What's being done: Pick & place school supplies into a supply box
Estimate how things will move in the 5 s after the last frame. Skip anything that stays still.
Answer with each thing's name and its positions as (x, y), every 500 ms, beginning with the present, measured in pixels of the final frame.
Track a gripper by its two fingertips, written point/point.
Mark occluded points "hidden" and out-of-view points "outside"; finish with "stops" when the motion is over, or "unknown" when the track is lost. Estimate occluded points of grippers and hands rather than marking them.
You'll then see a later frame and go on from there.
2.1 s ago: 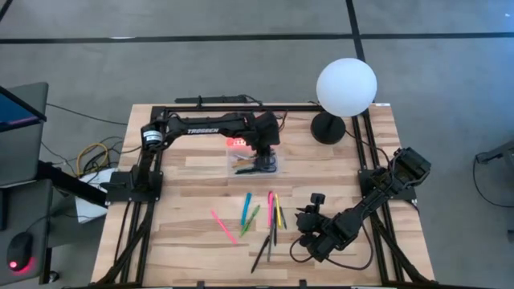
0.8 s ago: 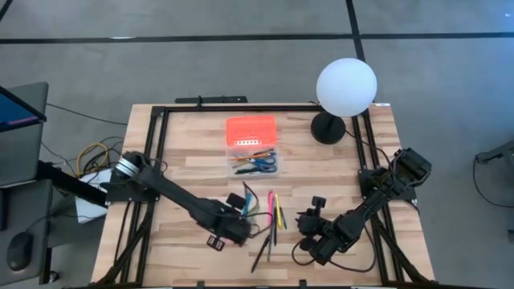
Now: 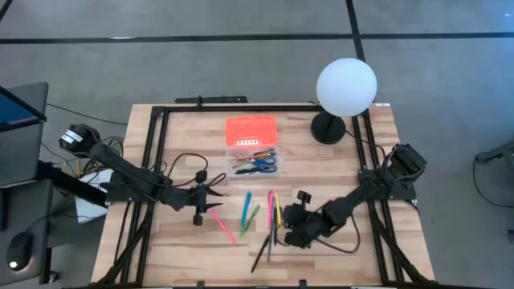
robot's right gripper: (282, 217)/(283, 212) (282, 214)/(284, 210) (282, 215)/(284, 211) (283, 216)/(285, 212) (293, 214)/(294, 212) (298, 218)/(299, 215) (298, 216)/(298, 214) (297, 213)/(298, 213) (294, 211)/(294, 211) (286, 203)/(286, 203) (269, 174)/(269, 174)

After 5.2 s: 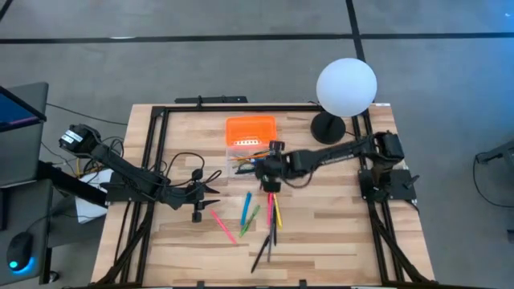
robot's left gripper: (220, 193)/(221, 200) (220, 193)/(221, 200) (221, 193)/(221, 199) (221, 193)/(221, 199) (221, 193)/(221, 200) (220, 209)/(218, 216) (225, 220)/(222, 226) (230, 227)/(226, 233) (227, 223)/(224, 229) (226, 223)/(224, 226) (221, 224)/(221, 225)
robot's right gripper: (265, 163)/(265, 163) (255, 155)/(255, 154) (252, 154)/(253, 153) (253, 155)/(254, 153) (255, 156)/(256, 153) (262, 183)/(261, 179) (273, 204)/(273, 199) (288, 206)/(288, 202) (303, 215)/(302, 210) (301, 217)/(300, 212) (296, 221)/(295, 217)

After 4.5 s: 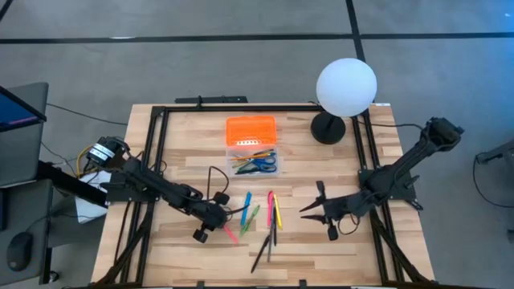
slim pink pen: (225, 227) (223, 226) (220, 226) (219, 225) (216, 225) stops
robot's left gripper: (226, 223)/(224, 226) (221, 224)/(220, 225) (213, 223)/(213, 225) (208, 223)/(207, 224) (207, 223)/(207, 226) (214, 222)/(212, 228) (214, 223)/(213, 230) (210, 223)/(210, 228) (211, 222)/(211, 227) (212, 220)/(212, 221) (212, 220)/(211, 221)

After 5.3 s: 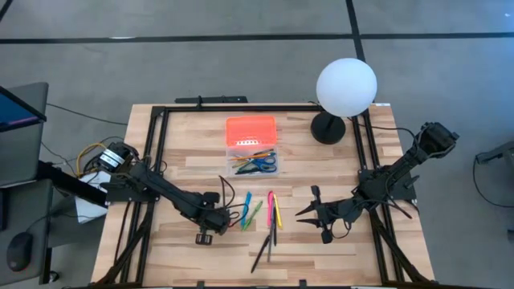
slim pink pen: (213, 226) hidden hidden hidden hidden (250, 169) stops
robot's left gripper: (212, 220)/(211, 220) (213, 206)/(213, 207) (235, 172)/(236, 172) (249, 155)/(249, 156) (250, 158)/(250, 161) (252, 157)/(253, 164) (242, 176)/(242, 182) (219, 184)/(220, 191) (214, 189)/(215, 196) stops
robot's right gripper: (297, 221)/(296, 216) (297, 221)/(296, 216) (297, 221)/(296, 216) (297, 220)/(296, 216) (297, 220)/(296, 216) (297, 218)/(296, 213) (291, 208)/(291, 204) (285, 207)/(285, 203) (275, 208)/(276, 204) (273, 200)/(275, 197) (276, 202)/(278, 199)

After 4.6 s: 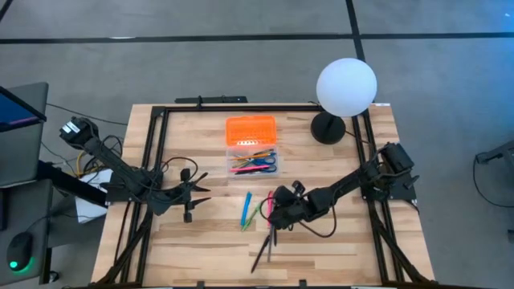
robot's right gripper: (273, 202)/(275, 199) (276, 202)/(278, 199) (276, 203)/(278, 200) (276, 204)/(278, 201) (276, 203)/(278, 201) (276, 204)/(278, 201) (275, 204)/(277, 202) (276, 206)/(278, 203) (282, 211)/(283, 207) (283, 215)/(286, 209) (285, 214)/(288, 210)

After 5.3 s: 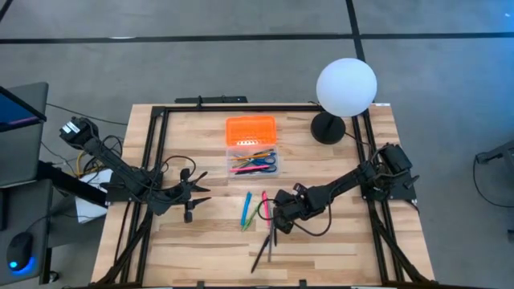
robot's right gripper: (286, 214)/(288, 210) (288, 214)/(289, 211) (291, 214)/(292, 211) (292, 213)/(292, 212) (292, 214)/(292, 212) (291, 214)/(292, 211) (292, 212)/(292, 211) (292, 212)/(292, 211) (294, 204)/(294, 204) (280, 185)/(280, 184) (261, 162)/(261, 161)

